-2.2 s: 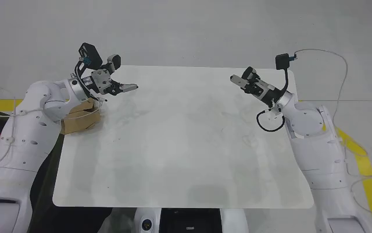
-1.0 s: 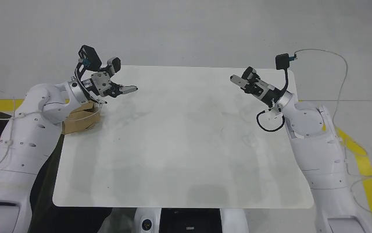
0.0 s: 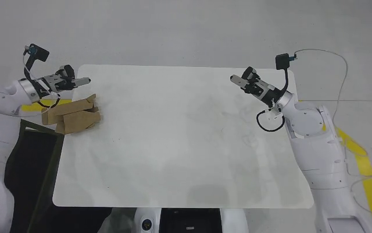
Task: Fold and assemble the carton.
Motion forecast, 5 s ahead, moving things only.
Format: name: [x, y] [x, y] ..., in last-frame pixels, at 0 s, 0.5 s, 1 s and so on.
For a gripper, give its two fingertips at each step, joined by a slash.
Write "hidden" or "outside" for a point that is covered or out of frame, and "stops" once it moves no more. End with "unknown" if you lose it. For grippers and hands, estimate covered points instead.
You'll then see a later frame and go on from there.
brown cardboard carton: [74, 115] [74, 115] [74, 115] [74, 115] [74, 115] [75, 111] [96, 95] [122, 78] [148, 60] [165, 83] [180, 103]
robot's left gripper: [73, 70]/[90, 81] [43, 79]/[64, 79] [26, 97]/[51, 89] [32, 112]/[52, 102] [39, 118]/[57, 108] [48, 105]/[48, 105] [53, 77]/[53, 77] [79, 44]/[79, 44] [123, 38]/[123, 38] [158, 62]/[158, 62] [166, 82]/[166, 82]
robot's right gripper: [231, 78]/[241, 71] [231, 79]/[241, 71] [231, 78]/[241, 71] [231, 78]/[241, 71] [231, 78]/[241, 71] [231, 78]/[241, 71] [231, 78]/[241, 71] [231, 78]/[241, 71] [231, 78]/[241, 71] [231, 79]/[241, 71] [222, 95]/[228, 79]

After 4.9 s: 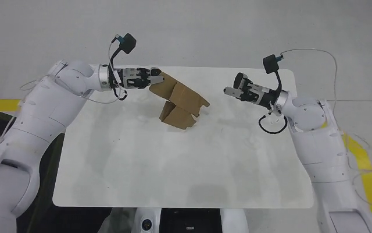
brown cardboard carton: [180, 101] [181, 111] [183, 118] [183, 119] [183, 121] [183, 116] [184, 92] [185, 73] [183, 67] [182, 63] [180, 65]
robot's left gripper: [165, 78]/[165, 79] [169, 92]/[169, 93] [168, 94]/[168, 94] [168, 93]/[167, 93] [167, 94]/[167, 94] [161, 77]/[157, 94] [147, 66]/[141, 77] [148, 71]/[142, 79] [162, 83]/[155, 85] [166, 85]/[161, 84] [167, 85]/[167, 85]
robot's right gripper: [225, 92]/[232, 78] [206, 101]/[209, 82] [185, 114]/[186, 93] [177, 113]/[177, 105] [176, 110]/[176, 110] [178, 108]/[178, 108] [186, 78]/[186, 78] [193, 57]/[193, 57] [195, 47]/[195, 47] [191, 50]/[191, 50] [190, 50]/[190, 50]

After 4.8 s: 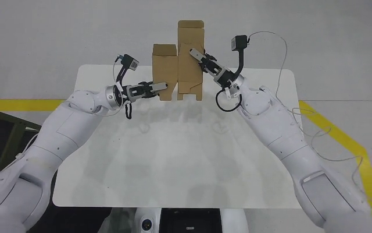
brown cardboard carton: [181, 63] [180, 68] [183, 89] [186, 101] [189, 112] [190, 119] [190, 117] [189, 107] [181, 83] [181, 79] [180, 82]
robot's left gripper: [169, 85]/[167, 85] [165, 88]/[165, 88] [164, 103]/[164, 103] [167, 125]/[167, 125] [172, 131]/[172, 131] [170, 128]/[170, 128] [170, 129]/[170, 129] [162, 113]/[160, 107] [156, 88]/[151, 81] [155, 87]/[145, 76] [153, 89]/[139, 75]
robot's right gripper: [190, 49]/[190, 50] [192, 52]/[192, 54] [208, 78]/[210, 81] [216, 99]/[215, 98] [209, 105]/[209, 104] [205, 108]/[205, 107] [205, 107]/[205, 107] [208, 93]/[208, 93] [197, 76]/[197, 76] [198, 74]/[198, 74] [195, 77]/[195, 77]

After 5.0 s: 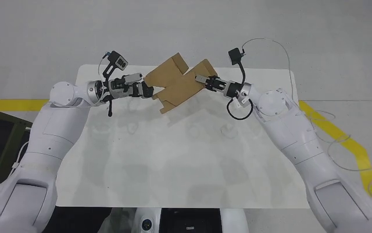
brown cardboard carton: [180, 82] [178, 83] [175, 83] [174, 83] [174, 84] [174, 83] [166, 83] [165, 90] [170, 101] [175, 105] [175, 108]
robot's left gripper: [153, 89]/[139, 75] [153, 85]/[143, 69] [153, 81]/[144, 68] [153, 80]/[149, 73] [154, 83]/[151, 77] [154, 82]/[154, 82] [153, 79]/[153, 79] [156, 88]/[156, 88] [161, 98]/[161, 98] [164, 103]/[164, 103] [164, 106]/[164, 106]
robot's right gripper: [195, 77]/[195, 77] [191, 77]/[191, 77] [190, 77]/[190, 77] [190, 78]/[190, 78] [190, 78]/[190, 78] [190, 78]/[190, 78] [195, 78]/[201, 79] [210, 89]/[206, 85] [189, 99]/[187, 94] [187, 96]/[188, 93] [181, 98]/[181, 96]

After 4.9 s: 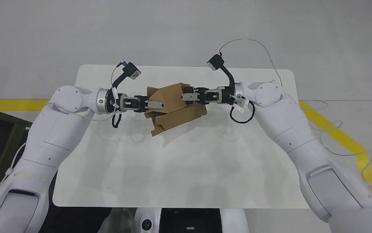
brown cardboard carton: [175, 108] [177, 107] [179, 107] [181, 108] [185, 105] [183, 104] [180, 104] [178, 104] [183, 103] [183, 107] [179, 113]
robot's left gripper: [164, 105]/[164, 105] [164, 106]/[164, 106] [165, 108]/[165, 108] [166, 109]/[166, 109] [164, 108]/[160, 108] [160, 106]/[145, 96] [166, 103]/[150, 95] [170, 103]/[157, 99] [168, 101]/[157, 98] [164, 98]/[158, 97] [163, 98]/[156, 96]
robot's right gripper: [182, 98]/[183, 95] [179, 97]/[179, 97] [176, 101]/[175, 101] [174, 102]/[174, 102] [176, 98]/[176, 98] [180, 96]/[180, 96] [173, 96]/[173, 96] [168, 98]/[168, 98] [176, 95]/[176, 95] [177, 102]/[177, 102] [172, 107]/[172, 107]

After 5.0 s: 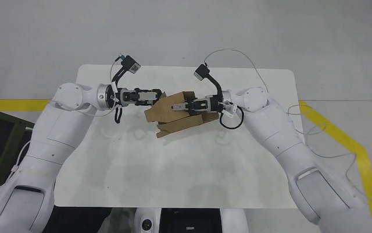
brown cardboard carton: [179, 113] [184, 103] [182, 91] [174, 82] [171, 79] [170, 78] [179, 87] [182, 94] [183, 100] [178, 101] [173, 102]
robot's left gripper: [163, 98]/[156, 96] [163, 98]/[156, 97] [166, 101]/[158, 100] [168, 106]/[159, 104] [166, 102]/[158, 101] [165, 101]/[157, 99] [160, 95]/[154, 95] [143, 84]/[146, 92] [147, 87]/[152, 98] [152, 89]/[156, 101] [154, 90]/[157, 102]
robot's right gripper: [172, 107]/[172, 107] [179, 96]/[179, 96] [178, 83]/[178, 83] [171, 78]/[171, 78] [164, 83]/[164, 83] [163, 86]/[163, 86] [173, 83]/[173, 83] [187, 94]/[187, 94] [185, 100]/[185, 100] [176, 98]/[176, 98] [170, 103]/[170, 103]

